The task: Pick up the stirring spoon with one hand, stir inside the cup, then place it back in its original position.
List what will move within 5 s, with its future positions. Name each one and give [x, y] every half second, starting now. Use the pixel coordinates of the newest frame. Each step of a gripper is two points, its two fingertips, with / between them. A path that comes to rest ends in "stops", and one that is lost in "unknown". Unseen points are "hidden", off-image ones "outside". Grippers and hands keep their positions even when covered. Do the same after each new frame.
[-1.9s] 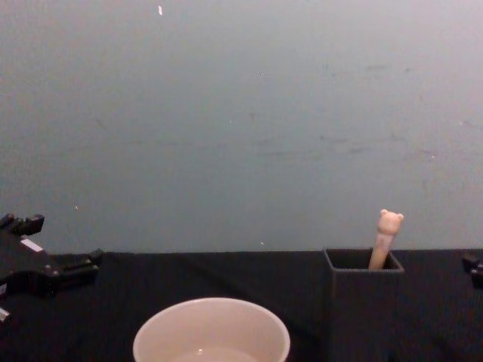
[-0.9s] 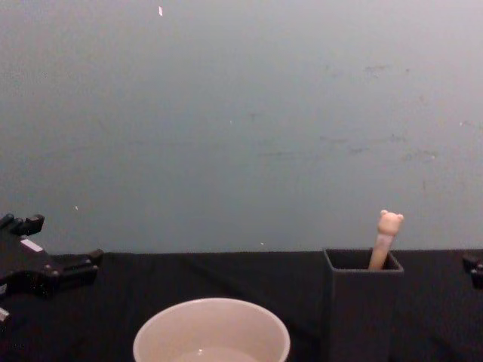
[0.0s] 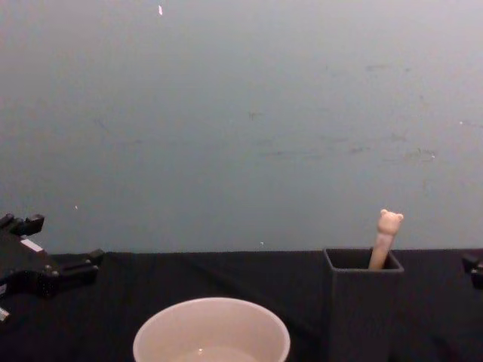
metal spoon with pink bear handle: [368, 290] [368, 290] [368, 290] [368, 290] [368, 290] [368, 290] [368, 290] [368, 290] [368, 290] [368, 284] [366, 270]
robot's right gripper: [472, 263]/outside [463, 255]/outside [443, 230]/outside [388, 239]/[426, 216] [377, 231]/[410, 209] [368, 234]/[399, 214] [360, 240]/[392, 219] [358, 240]/[390, 219] [365, 234]/[383, 223] [373, 231]/[380, 226] [369, 220]/[376, 215]

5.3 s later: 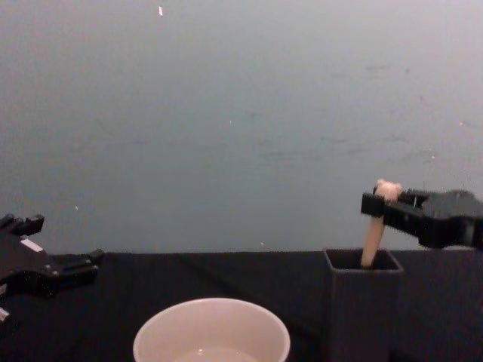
metal spoon with pink bear handle: [365, 261] [377, 188] [337, 172] [264, 195] [224, 238] [209, 285] [216, 296] [229, 303] [211, 311] [199, 308] [222, 303]
robot's right gripper: [369, 202]/[377, 197] [388, 124]/[397, 120] [371, 75]/[381, 72] [271, 104]/[282, 101] [211, 189]/[222, 182] [201, 230]/[212, 222] [208, 238]/[218, 230] [231, 246]/[241, 237] [199, 258]/[210, 248] [184, 242]/[195, 234] [222, 239]/[233, 230]

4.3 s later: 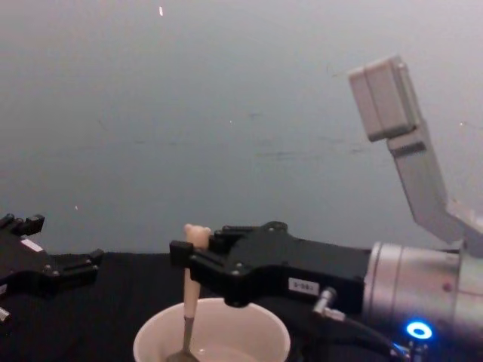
metal spoon with pink bear handle: [189, 309] [212, 305] [235, 301] [213, 300] [202, 297] [230, 295] [231, 307] [221, 298] [230, 291] [247, 305] [227, 317]
robot's right gripper: [179, 251]/[190, 241] [208, 235]/[219, 227] [228, 242]/[239, 233] [188, 258]/[199, 248] [194, 237]/[204, 228] [227, 236]/[237, 227] [215, 257]/[226, 246] [188, 249]/[199, 239] [220, 233]/[230, 225] [246, 242]/[256, 233] [212, 260]/[223, 250]

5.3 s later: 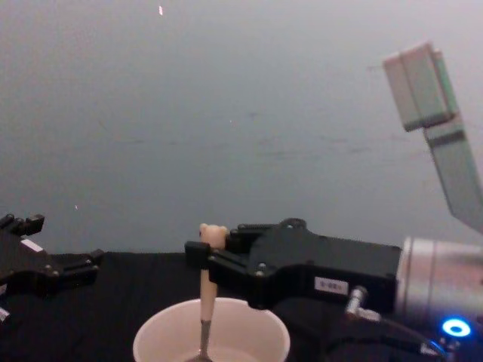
metal spoon with pink bear handle: [205, 311] [217, 289] [231, 259] [261, 229] [316, 200] [371, 171] [364, 227] [358, 277] [356, 292] [358, 292] [363, 290]
robot's right gripper: [194, 251]/[204, 241] [207, 231]/[218, 222] [223, 224]/[233, 216] [249, 133]/[260, 126] [327, 69]/[337, 62] [369, 111]/[378, 104] [362, 168]/[370, 162] [353, 225]/[361, 219] [350, 242]/[358, 236] [348, 248]/[358, 239] [338, 252]/[364, 232]

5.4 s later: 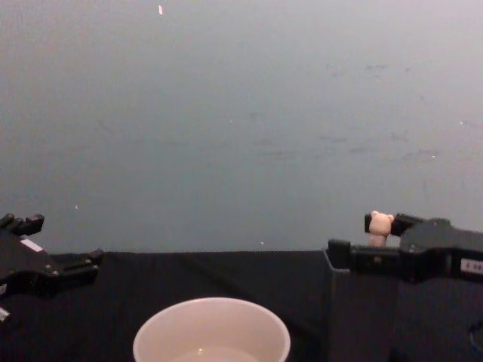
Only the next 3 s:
robot's right gripper: [335, 251]/[370, 224] [381, 165]/[427, 147] [411, 234]/[464, 216] [408, 264]/[460, 245] [408, 261]/[460, 242] stops

